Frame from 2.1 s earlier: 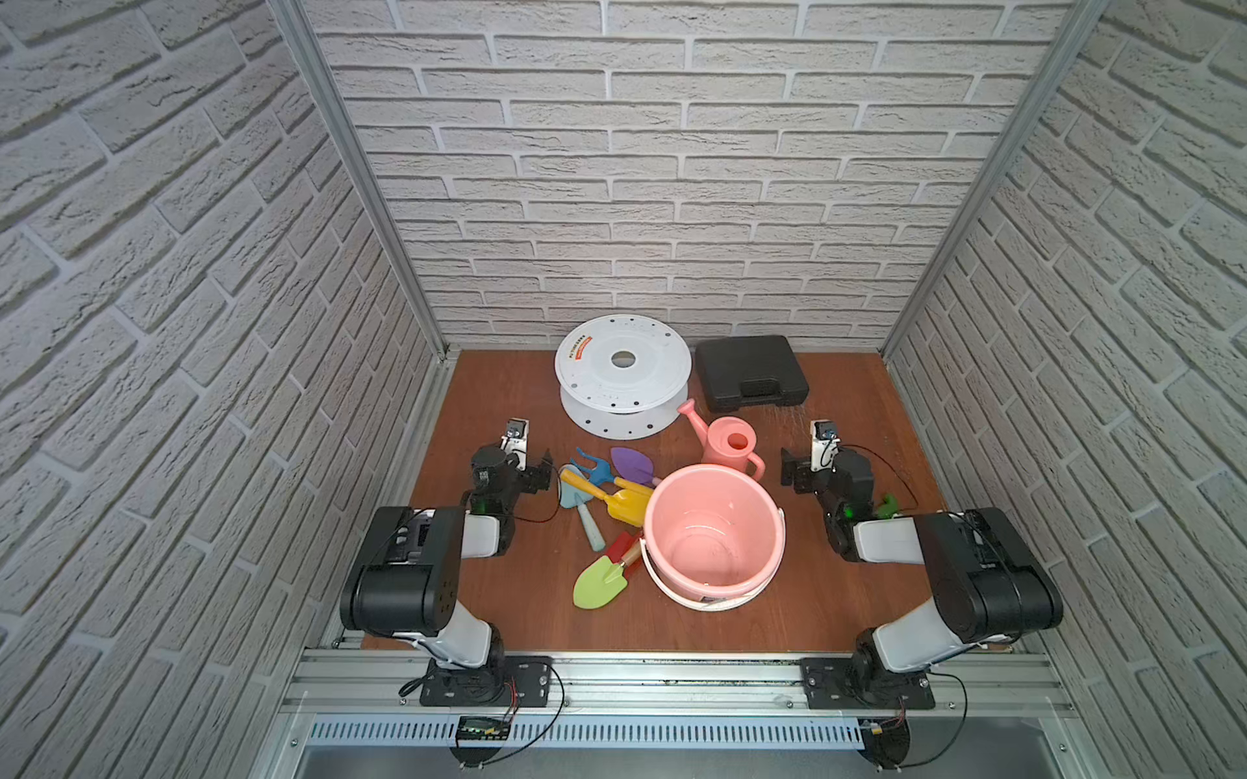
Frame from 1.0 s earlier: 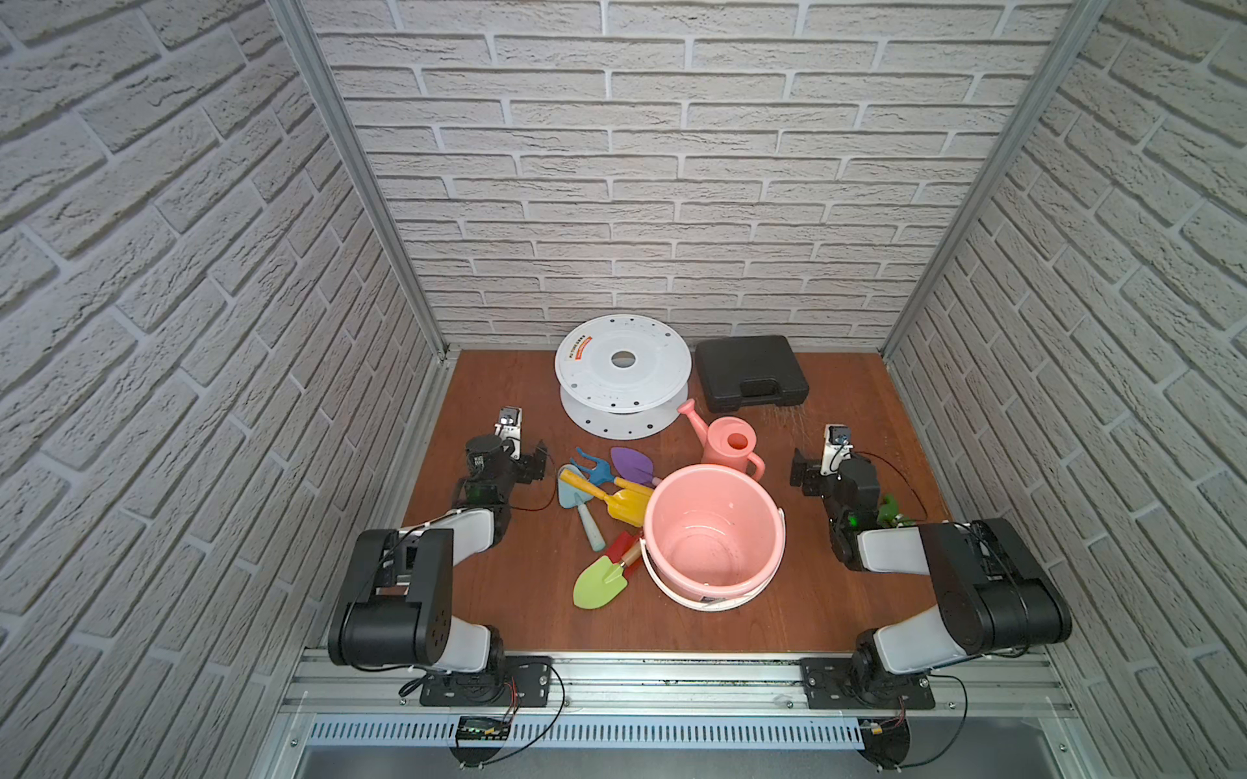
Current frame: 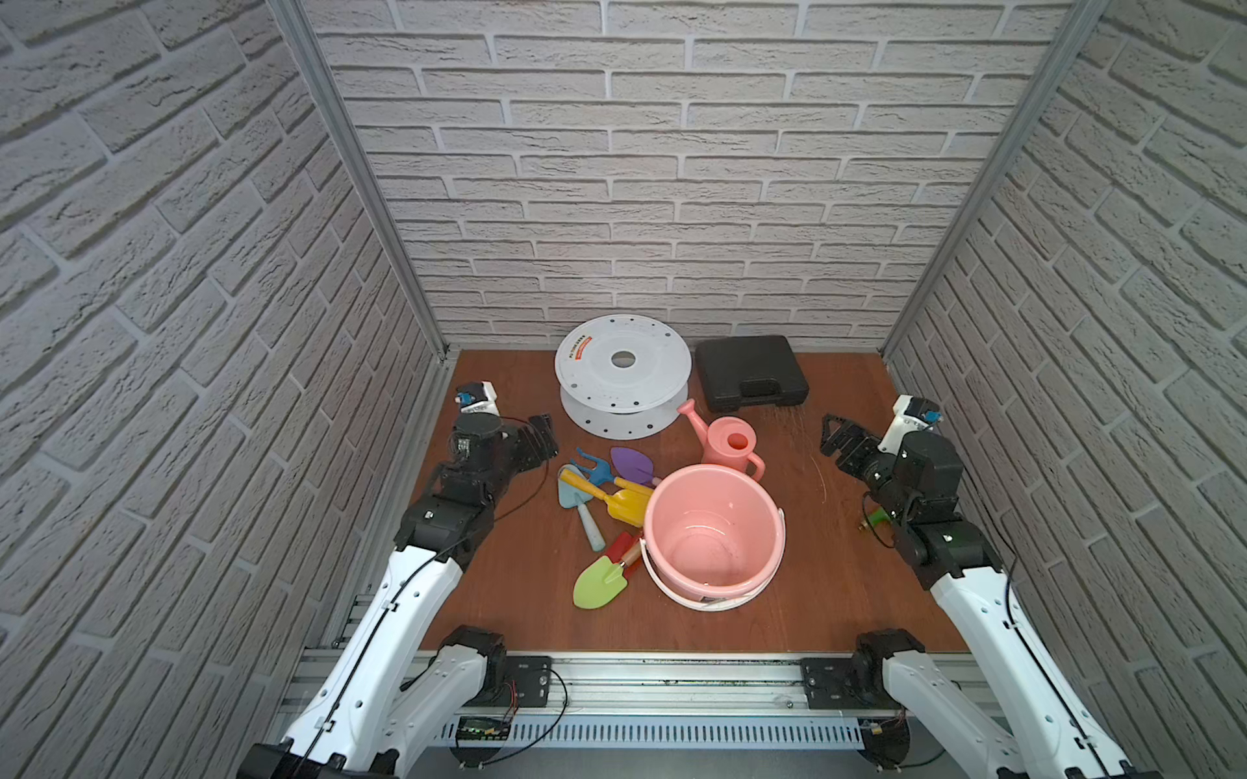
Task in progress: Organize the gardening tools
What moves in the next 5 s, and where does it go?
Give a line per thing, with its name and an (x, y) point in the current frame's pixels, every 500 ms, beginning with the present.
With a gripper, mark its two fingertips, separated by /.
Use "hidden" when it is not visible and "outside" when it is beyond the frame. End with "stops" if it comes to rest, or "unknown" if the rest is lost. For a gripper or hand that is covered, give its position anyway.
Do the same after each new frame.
pink watering can: (727, 442) (727, 442) (727, 442) (727, 442) (725, 440) (737, 438) (766, 434) (800, 427) (803, 417) stops
robot's left gripper: (502, 438)/(546, 416) (543, 475)/(590, 463) (549, 478)/(596, 467) (550, 479)/(598, 468) (551, 479)/(599, 469) (552, 478)/(599, 468) (561, 475)/(607, 465) (574, 477)/(618, 468) (577, 479)/(621, 470) (573, 477)/(616, 468) (564, 475)/(609, 465)
robot's right gripper: (825, 417)/(865, 439) (770, 459)/(807, 467) (738, 464)/(774, 466) (725, 459)/(765, 455) (733, 463)/(754, 460) (745, 462)/(753, 461) (776, 463)/(784, 462) (810, 456)/(818, 456) (804, 454)/(820, 455) (800, 441)/(827, 445) (747, 486)/(771, 481)

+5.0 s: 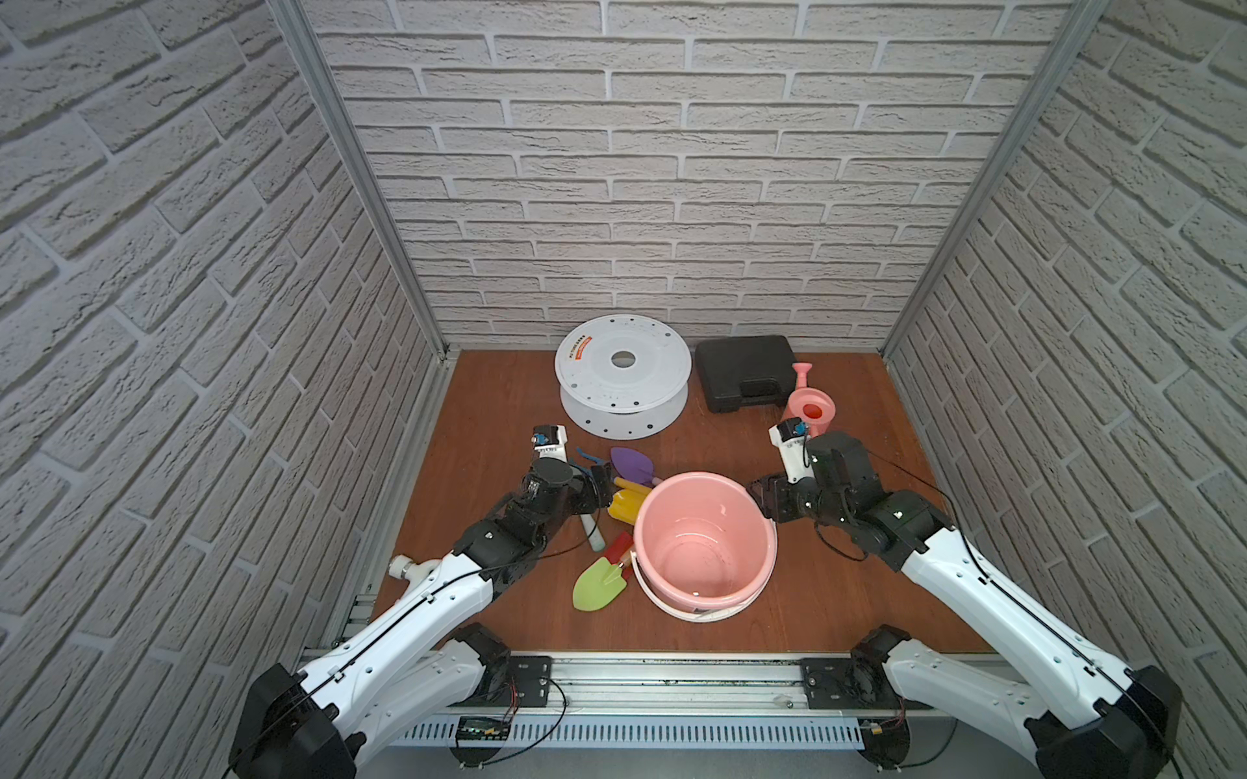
pink bucket: (703, 545) (699, 549) (708, 523) (729, 479) (724, 433) (734, 414) stops
robot's left gripper: (564, 475)/(609, 465) (560, 474)/(605, 464) (559, 475)/(604, 466) (558, 475)/(604, 466) (557, 475)/(602, 466) (556, 475)/(602, 466) (556, 476)/(603, 467) (558, 478)/(604, 470) (572, 488)/(619, 485) (563, 503)/(608, 495) (559, 511)/(597, 499)
robot's right gripper: (747, 486)/(771, 481) (728, 510)/(748, 501) (744, 488)/(752, 485) (779, 458)/(788, 457) (775, 416)/(783, 416) (781, 399)/(789, 400) (773, 396)/(794, 399) (782, 397)/(812, 402) (747, 465)/(791, 465) (710, 487)/(752, 476) (700, 497)/(743, 482)

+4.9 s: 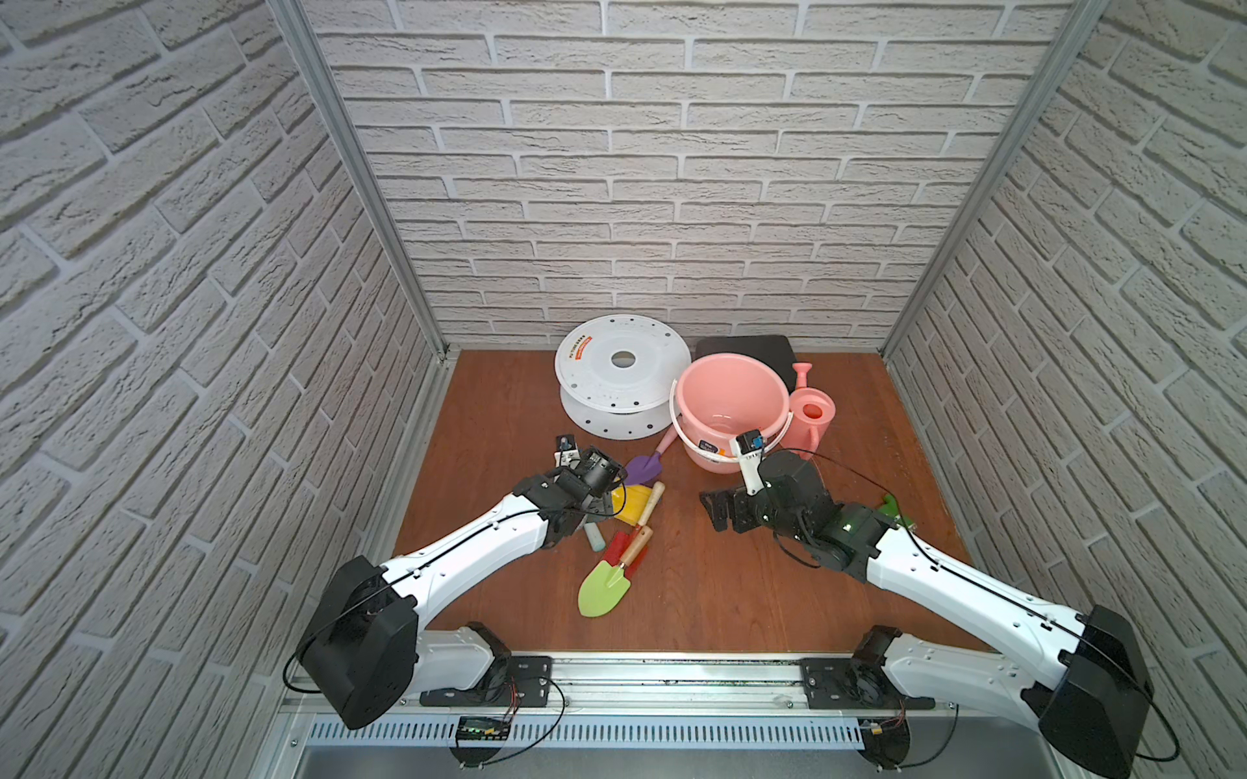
light blue trowel: (579, 501) (579, 501) (572, 505) (532, 471) (591, 430) (663, 438) (671, 448) (674, 453) (689, 439) (749, 389) (755, 374)
robot's left gripper: (558, 508)/(598, 496) (577, 529)/(600, 519) (579, 538)/(589, 533) (533, 515)/(543, 509) (576, 470)/(588, 469) (647, 477)/(658, 484) (645, 487)/(655, 494) (647, 489)/(657, 496) (637, 478)/(674, 505) (617, 472)/(663, 497) (615, 477)/(661, 501)
robot's right gripper: (701, 496)/(744, 482) (699, 498)/(742, 483) (699, 498)/(742, 483) (699, 497)/(742, 482) (707, 490)/(748, 474) (671, 449)/(695, 430) (681, 451)/(703, 435) (686, 447)/(700, 438) (700, 430)/(701, 430) (783, 374)/(785, 374) (761, 368)/(763, 368)

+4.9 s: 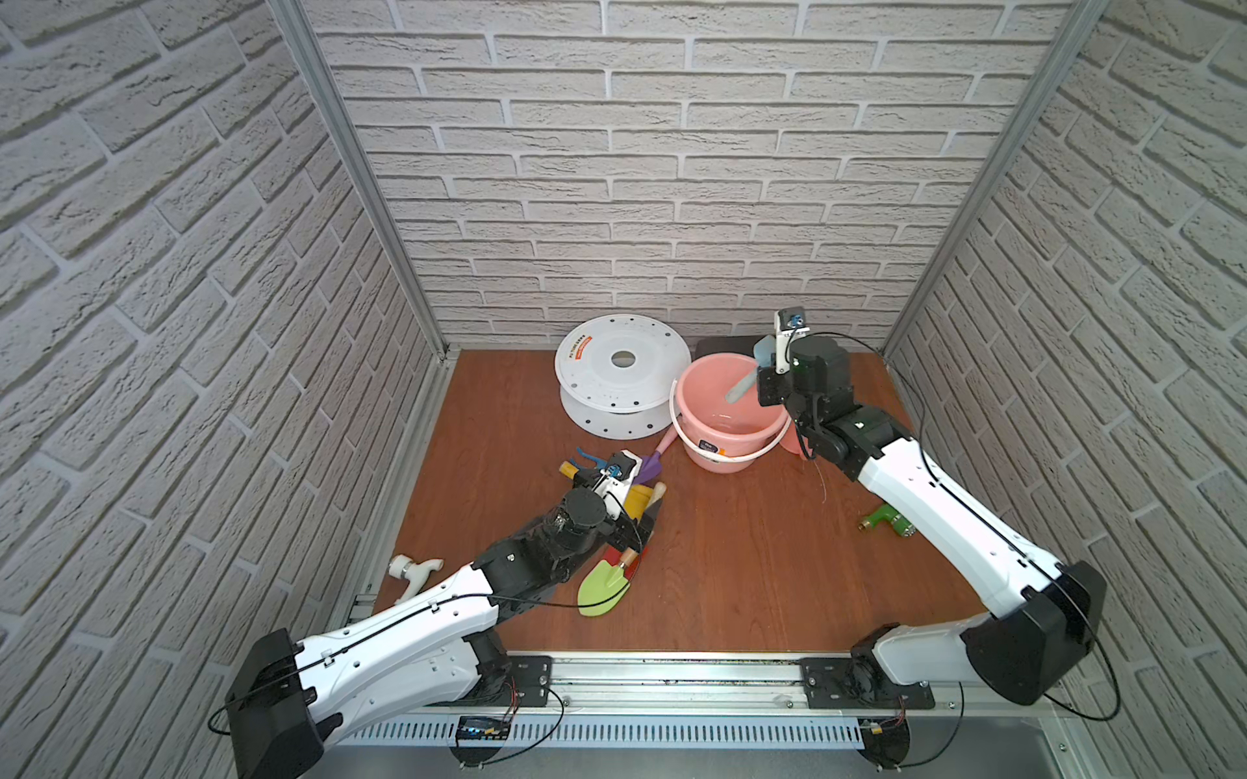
light blue trowel: (762, 366) (729, 405) stops
robot's left gripper: (615, 476)/(661, 501) (615, 477)/(660, 502) (608, 476)/(655, 498) (587, 477)/(638, 491) (581, 516)/(626, 526) (570, 505)/(610, 504) (588, 464)/(628, 462) (577, 488)/(617, 485) (578, 495)/(619, 495) (582, 481)/(623, 478) (577, 513)/(619, 512)
robot's right gripper: (774, 357)/(776, 357) (726, 389)/(742, 384) (731, 378)/(778, 372) (728, 451)/(771, 444) (726, 454)/(766, 447) (723, 455)/(763, 447) (717, 459)/(756, 451) stops

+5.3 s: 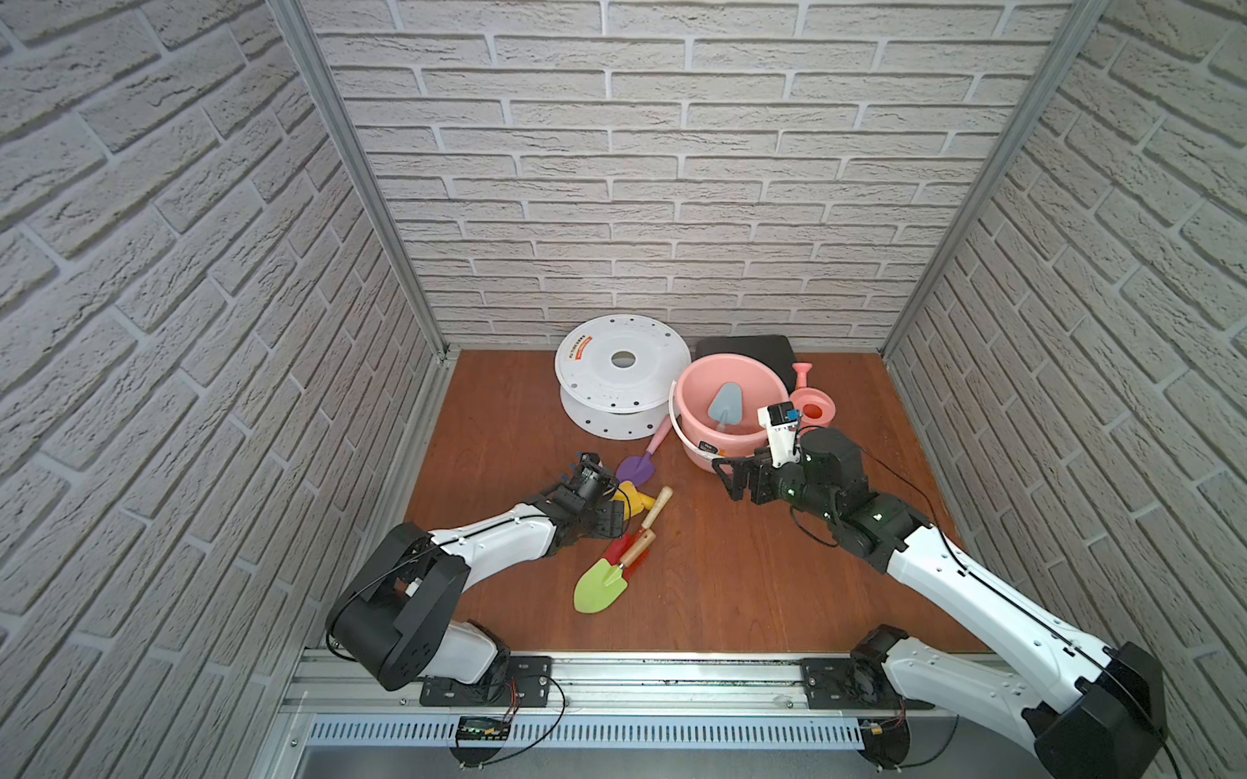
yellow scoop: (612, 504) (604, 515) (600, 519) (591, 501) (568, 473) (595, 443) (660, 460) (666, 470) (680, 458) (711, 416) (745, 368)
green trowel with wooden handle: (608, 576) (618, 576) (637, 574) stops
red shovel with wooden handle: (635, 538) (633, 538) (625, 538) (616, 540) stops
robot's left gripper: (580, 519)/(620, 518) (587, 536)/(615, 538) (573, 542)/(601, 542) (578, 552)/(588, 552) (552, 519)/(564, 517) (586, 488)/(598, 490) (635, 501)/(645, 508) (639, 507)/(649, 514) (626, 500)/(657, 523) (580, 488)/(629, 505) (573, 489)/(623, 504)
robot's right gripper: (714, 462)/(753, 453) (714, 462)/(753, 453) (714, 463)/(753, 454) (713, 463)/(752, 454) (706, 467)/(743, 457) (692, 474)/(723, 461) (678, 455)/(694, 447) (682, 449)/(688, 446) (687, 445)/(690, 444) (747, 388)/(751, 388) (770, 354)/(775, 353)

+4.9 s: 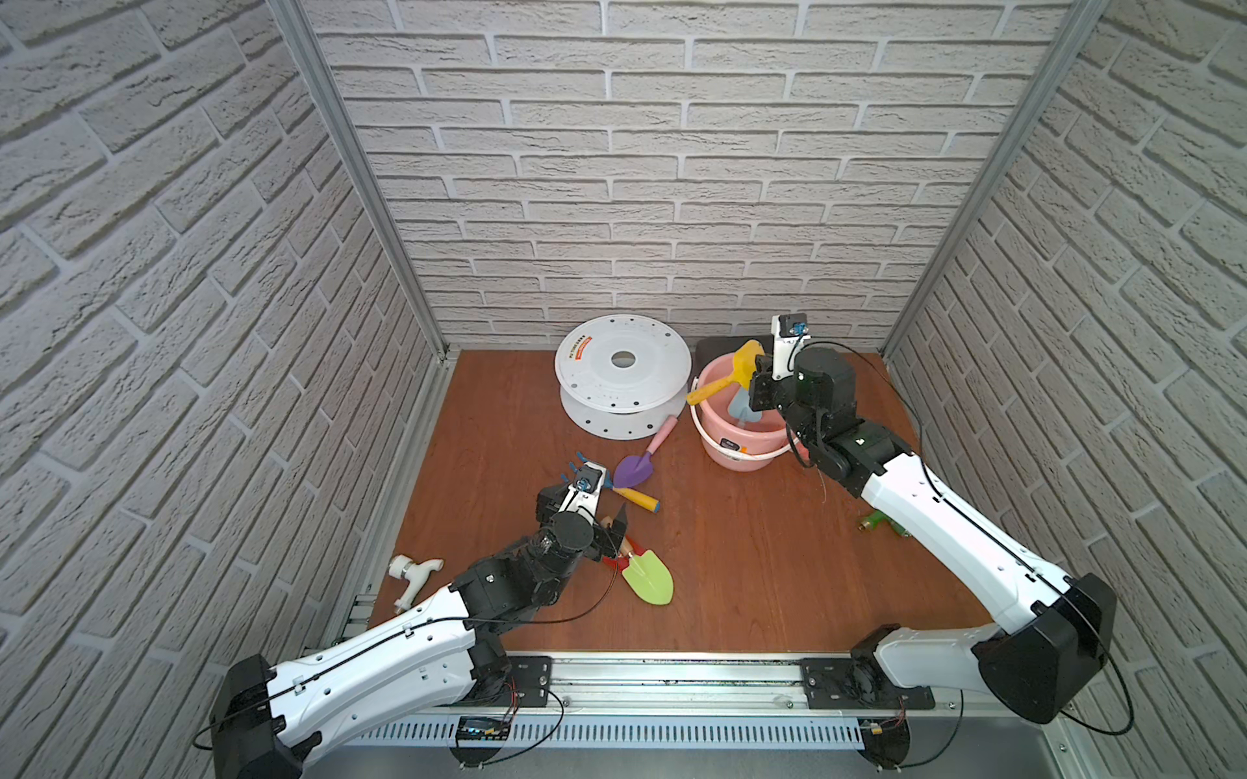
yellow scoop: (735, 372) (775, 356) (770, 373) (762, 404) (767, 419) (760, 425) stops
robot's left gripper: (573, 488)/(623, 503) (572, 489)/(622, 504) (572, 490)/(622, 504) (571, 491)/(621, 505) (572, 492)/(621, 506) (571, 492)/(621, 506) (562, 495)/(612, 506) (563, 511)/(604, 513) (556, 514)/(597, 509) (548, 524)/(579, 507) (558, 524)/(570, 513)
robot's right gripper: (760, 358)/(765, 357) (810, 345)/(814, 345) (771, 369)/(775, 368) (745, 391)/(766, 388) (725, 400)/(743, 398) (701, 410)/(713, 409) (718, 405)/(737, 403) (727, 454)/(753, 449) (727, 446)/(758, 441) stops

